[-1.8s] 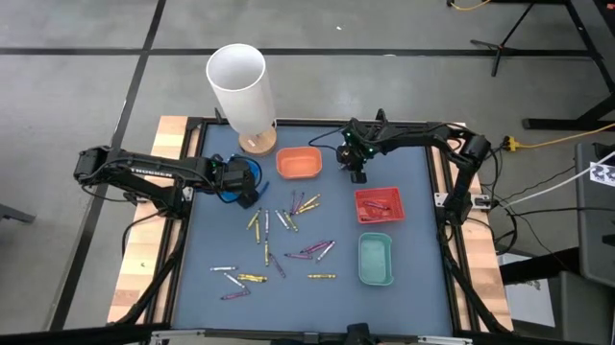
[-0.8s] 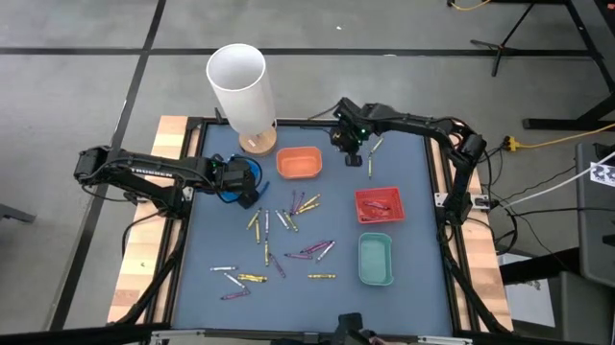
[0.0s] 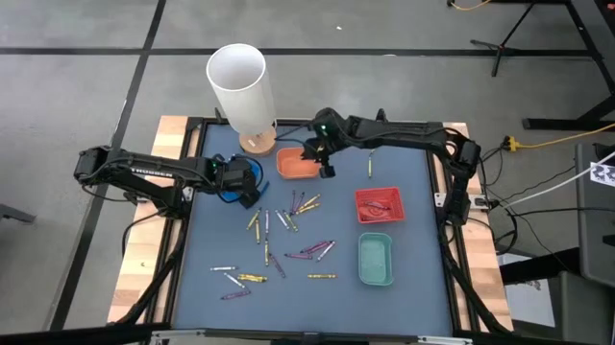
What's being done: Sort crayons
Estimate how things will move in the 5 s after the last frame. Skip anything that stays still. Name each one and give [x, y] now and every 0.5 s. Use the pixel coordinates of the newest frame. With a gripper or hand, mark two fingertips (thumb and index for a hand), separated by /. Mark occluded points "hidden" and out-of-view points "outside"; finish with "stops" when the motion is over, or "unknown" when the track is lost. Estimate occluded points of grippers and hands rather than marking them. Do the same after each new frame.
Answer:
robot's left gripper: [244, 177]/[249, 182] [246, 179]/[251, 184] [250, 181]/[254, 186] [256, 196]/[260, 200] [255, 217]/[259, 222] [251, 226]/[255, 231] [249, 224]/[254, 228] stops
robot's right gripper: [302, 158]/[301, 157] [300, 158]/[300, 156] [300, 158]/[300, 156] [301, 161]/[299, 152] [302, 161]/[300, 153] [302, 161]/[300, 153] [302, 161]/[300, 153] [302, 161]/[300, 153] [302, 161]/[300, 153] [322, 157]/[320, 148] [349, 146]/[349, 138]

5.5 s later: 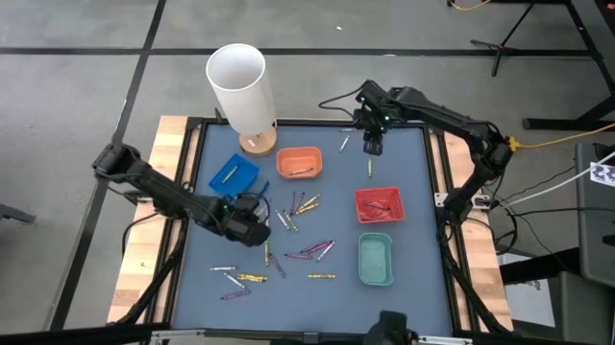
human hand: outside outside outside outside [401, 338]/[382, 321] [395, 331]/[370, 315] [391, 327]/[364, 310] [386, 328]/[362, 310] [382, 329]/[363, 313] [381, 331]/[365, 315] [371, 341]/[357, 328]
robot's left gripper: [258, 217]/[259, 217] [243, 190]/[243, 190] [234, 188]/[234, 188] stops
robot's right gripper: [365, 140]/[367, 132] [366, 138]/[368, 131] [363, 144]/[364, 137] [352, 133]/[353, 126] [346, 135]/[345, 127] [342, 146]/[341, 139] [344, 147]/[342, 140] [344, 150]/[341, 143] [343, 148]/[343, 147] [345, 147]/[344, 146] [339, 144]/[339, 143]

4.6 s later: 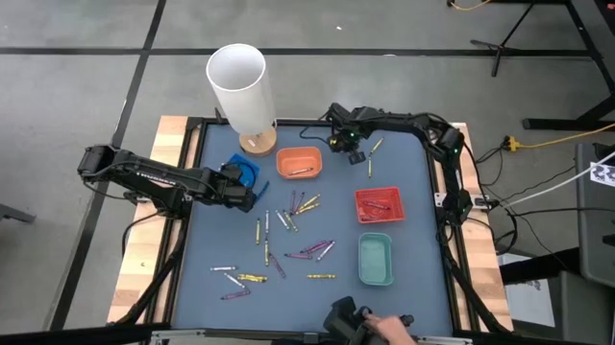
white crayon: [344, 144] hidden hidden hidden hidden hidden [299, 160] stops
human hand: [381, 332]/[365, 315] [369, 343]/[356, 332] outside outside outside outside outside outside outside outside outside
robot's left gripper: [235, 186]/[238, 188] [236, 186]/[239, 188] [237, 186]/[240, 188] [238, 186]/[241, 188] [241, 187]/[244, 188] [249, 201]/[251, 203] [265, 233]/[266, 236] [268, 267]/[268, 270] [266, 272]/[266, 275] [263, 271]/[264, 276] [260, 272]/[260, 280]
robot's right gripper: [345, 147]/[345, 145] [338, 145]/[337, 143] [333, 148]/[332, 147] [325, 145]/[324, 144] [303, 166]/[302, 164] [304, 167]/[301, 162] [310, 163]/[307, 156] [343, 174]/[341, 166] [367, 183]/[366, 175] [375, 185]/[375, 177] [375, 184]/[375, 176]

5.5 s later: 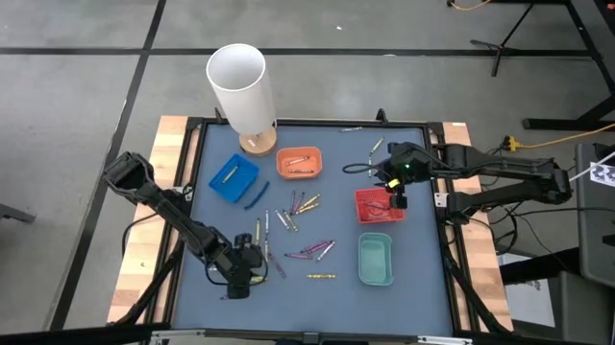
yellow crayon: [253, 277] [253, 277] [253, 277] [253, 277] [253, 277] [253, 277] [254, 278] [259, 274] [273, 265] [303, 245] [338, 225]
yellow crayon: [250, 279] [250, 279] [250, 279] [250, 279] [250, 279] [249, 282] [246, 291] stops
robot's left gripper: [258, 269]/[258, 277] [255, 271]/[254, 279] [253, 272]/[252, 280] [252, 270]/[252, 278] [252, 270]/[251, 278] [252, 270]/[251, 278] [253, 270]/[252, 278] [255, 272]/[255, 274] [268, 269]/[268, 269] [303, 244]/[303, 244] [339, 224]/[340, 224]

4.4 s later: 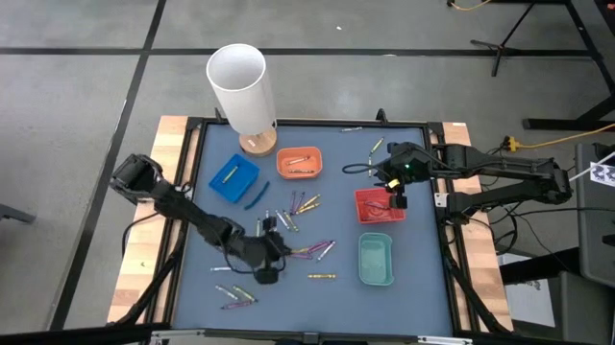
yellow crayon: [296, 251] [331, 221] [370, 240] [375, 248] [372, 255] [363, 259] stops
robot's left gripper: [295, 252]/[295, 252] [330, 222]/[330, 222] [367, 241]/[367, 242] [379, 249]/[379, 250] [379, 248]/[378, 252] [376, 233]/[374, 237] [370, 189]/[369, 193] [330, 173]/[330, 178] [295, 174]/[295, 178] [288, 178]/[289, 182] [288, 178]/[289, 182]
robot's right gripper: [374, 184]/[374, 176] [374, 184]/[374, 176] [370, 182]/[370, 174] [369, 181]/[369, 173] [369, 181]/[369, 173] [371, 169]/[372, 161] [378, 149]/[380, 141] [373, 136]/[374, 129] [374, 144]/[373, 137] [374, 151]/[373, 145] [376, 152]/[375, 146]

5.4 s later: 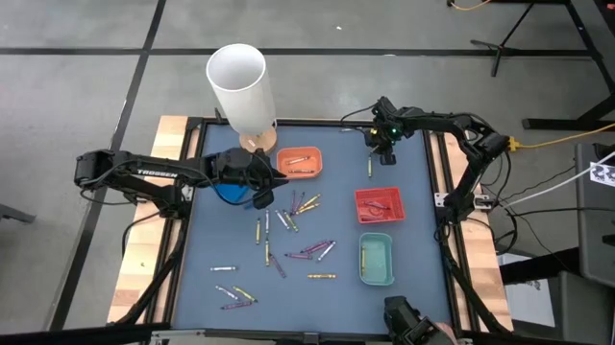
human hand: [444, 335]/[434, 324] [444, 335]/[434, 323] [441, 333]/[431, 320] [377, 341]/[364, 331] outside outside outside outside outside outside outside
robot's left gripper: [288, 178]/[289, 182] [288, 178]/[289, 182] [288, 178]/[289, 182] [277, 170]/[278, 175] [271, 177]/[271, 182] [271, 179]/[271, 183] [271, 179]/[271, 183] [271, 179]/[271, 183] [271, 179]/[271, 183] [270, 184]/[270, 188] [271, 201]/[270, 204]
robot's right gripper: [376, 152]/[375, 146] [376, 149]/[376, 149] [371, 139]/[371, 138] [333, 138]/[333, 136] [282, 145]/[281, 143] [260, 167]/[260, 166] [243, 170]/[242, 168] [242, 172]/[242, 170] [243, 175]/[241, 167] [248, 163]/[247, 152] [278, 160]/[274, 149]

